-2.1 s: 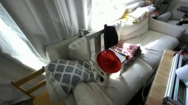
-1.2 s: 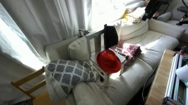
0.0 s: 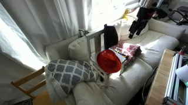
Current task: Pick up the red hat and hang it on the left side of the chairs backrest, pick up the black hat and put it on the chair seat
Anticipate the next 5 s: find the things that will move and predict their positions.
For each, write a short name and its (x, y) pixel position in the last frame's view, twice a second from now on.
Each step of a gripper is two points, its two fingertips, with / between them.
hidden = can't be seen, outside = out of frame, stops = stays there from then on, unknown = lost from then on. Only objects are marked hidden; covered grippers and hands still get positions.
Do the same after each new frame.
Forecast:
red sequined hat: (109, 61) (109, 61) (109, 61) (109, 61) (109, 61) (109, 62) (109, 64) (106, 65) (103, 65) (100, 59) (91, 47)
gripper: (137, 35)/(130, 38) (127, 46)/(120, 49) (118, 52)/(112, 55) (118, 53)/(111, 55) (119, 52)/(111, 53) (115, 54)/(111, 55) (112, 56)/(111, 56) (107, 58)/(106, 58) (104, 57)/(103, 57) (101, 53)/(100, 53) (93, 40)/(93, 40)

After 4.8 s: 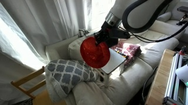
red sequined hat: (95, 52) (87, 40) (85, 35) (84, 40) (86, 41) (89, 42) stops
gripper: (97, 45)/(96, 45) (90, 33)/(89, 33) (85, 28)/(85, 28) (84, 37)/(83, 37) (89, 39)/(88, 39) (93, 41)/(90, 42) (97, 36)/(87, 38) (103, 28)/(93, 30) (113, 28)/(105, 30) (114, 28)/(106, 30) (117, 28)/(111, 31)

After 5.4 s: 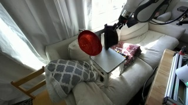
black hat: (111, 36) (111, 36) (111, 36) (113, 33) (120, 32) (124, 36) (123, 43) (118, 50) (116, 51) (113, 52) (113, 52)
gripper: (119, 29)/(113, 32) (116, 34)/(113, 36) (115, 35)/(114, 36) (116, 31)/(116, 31) (124, 26)/(124, 26) (130, 30)/(130, 30) (126, 38)/(126, 39) (119, 45)/(118, 46) (113, 48)/(112, 49) (110, 46)/(107, 48) (111, 39)/(103, 42)

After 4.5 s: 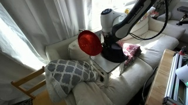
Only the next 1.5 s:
gripper: (110, 47)/(107, 49) (111, 39)/(104, 43) (114, 31)/(108, 35) (122, 23)/(117, 26)

